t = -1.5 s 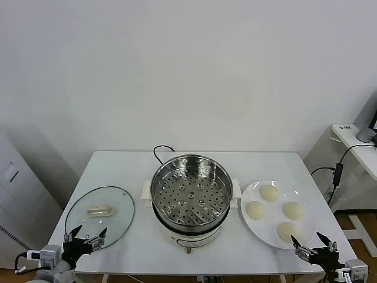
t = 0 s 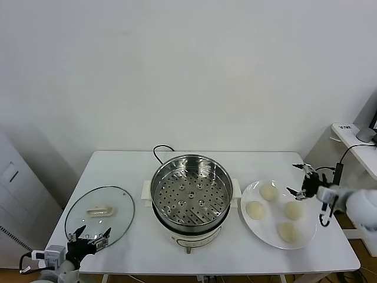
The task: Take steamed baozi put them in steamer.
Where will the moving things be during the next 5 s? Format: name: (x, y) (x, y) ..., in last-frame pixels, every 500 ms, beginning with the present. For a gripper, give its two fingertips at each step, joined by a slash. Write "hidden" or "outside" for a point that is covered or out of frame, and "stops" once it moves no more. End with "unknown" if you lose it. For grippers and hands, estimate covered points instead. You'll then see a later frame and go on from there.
white baozi: (269, 193) (269, 193) (269, 193) (269, 193) (269, 193) (269, 187) (253, 153) (210, 141) (194, 157) (194, 167) (191, 177)
robot's right gripper: (292, 165)/(287, 187) (284, 170)/(287, 191) (277, 175)/(282, 195) (269, 181)/(276, 199) (268, 187)/(272, 200) (269, 180)/(273, 191) (244, 144)/(250, 156) (200, 141)/(212, 149) (188, 159)/(202, 162) (188, 170)/(202, 171) (186, 179)/(200, 179)

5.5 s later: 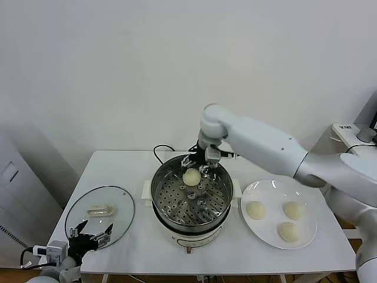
white baozi: (256, 210) (256, 210) (256, 210) (256, 210) (256, 210) (258, 208) (265, 197) (253, 171) (210, 168) (193, 175) (182, 184)
robot's right gripper: (188, 171)/(210, 174) (226, 157)/(247, 169) (256, 170)/(271, 189) (260, 190)/(271, 210) (255, 201)/(263, 220) (259, 208)/(263, 217) (268, 190)/(272, 199) (253, 163)/(255, 173) (211, 163)/(211, 174) (185, 178)/(184, 189) (179, 187)/(177, 198)

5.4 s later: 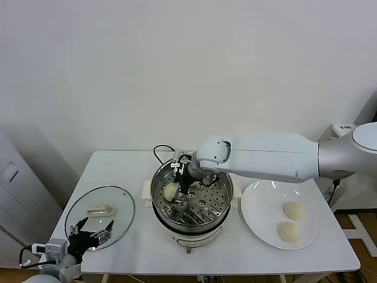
white baozi: (289, 232) (289, 232) (289, 232) (289, 232) (289, 232) (289, 232) (287, 224) (268, 207) (228, 193) (194, 187) (190, 207)
robot's right gripper: (179, 183)/(176, 202) (210, 167)/(210, 189) (266, 184)/(272, 207) (290, 205)/(300, 229) (290, 214)/(301, 236) (288, 223)/(297, 242) (288, 228)/(293, 239) (272, 183)/(277, 193) (221, 157)/(229, 166) (187, 187)/(199, 191) (183, 209)/(195, 209)

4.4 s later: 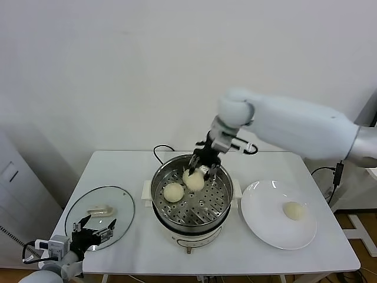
white baozi: (196, 182) (190, 206) (189, 210) (188, 213) stops
white baozi: (293, 210) (293, 210) (293, 210) (293, 210) (293, 210) (293, 210) (293, 210) (293, 210) (293, 210) (293, 210) (290, 197)
robot's right gripper: (191, 180)/(202, 185) (184, 206)/(196, 207) (181, 215)/(198, 214) (183, 192)/(208, 194) (234, 153)/(253, 168) (283, 164)/(298, 183) (293, 181)/(306, 201) (292, 194)/(304, 214) (291, 202)/(301, 219) (292, 207)/(298, 217) (291, 197)/(296, 208)

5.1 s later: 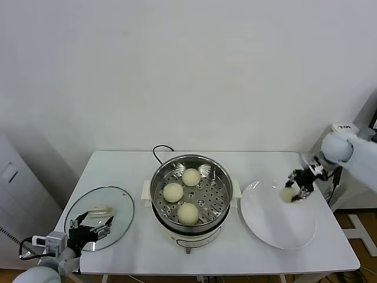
white baozi: (289, 194) (259, 174) (228, 169) (214, 180) (209, 192) stops
robot's left gripper: (87, 215)/(111, 218) (89, 215)/(113, 218) (88, 215)/(112, 218) (86, 215)/(110, 218) (85, 216)/(109, 219) (85, 216)/(109, 219) (85, 211)/(109, 214) (84, 203)/(108, 206) (81, 199)/(106, 202) (64, 195)/(88, 206) (76, 202)/(89, 217)
robot's right gripper: (288, 191)/(293, 202) (263, 166)/(267, 178) (232, 165)/(233, 177) (217, 176)/(218, 188) (212, 186)/(212, 200) (212, 178)/(211, 199) (224, 145)/(216, 163) (242, 117)/(225, 129) (268, 128)/(248, 133) (288, 155)/(268, 157) (301, 178)/(280, 177)

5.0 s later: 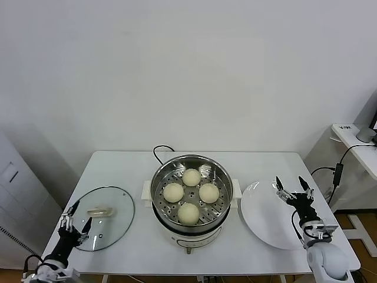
glass lid with cream handle: (100, 218) (100, 218) (100, 218) (99, 204) (99, 189) (99, 175) (124, 177) (149, 181) (168, 183) (183, 183) (191, 189)
robot's left gripper: (76, 202)/(89, 217) (89, 201)/(95, 215) (96, 194)/(99, 208) (98, 192)/(100, 200) (92, 182)/(92, 183) (95, 158)/(96, 160) (119, 155)/(120, 156) (146, 161)/(147, 162) (165, 162)/(165, 164) (180, 163)/(180, 164) (190, 168)/(190, 169)
robot's right gripper: (301, 178)/(280, 177) (303, 187)/(282, 185) (303, 190)/(282, 188) (303, 192)/(282, 190) (303, 191)/(282, 189) (304, 190)/(283, 188) (304, 188)/(283, 186) (301, 188)/(280, 186) (301, 189)/(280, 188) (301, 192)/(280, 190) (301, 193)/(280, 191)

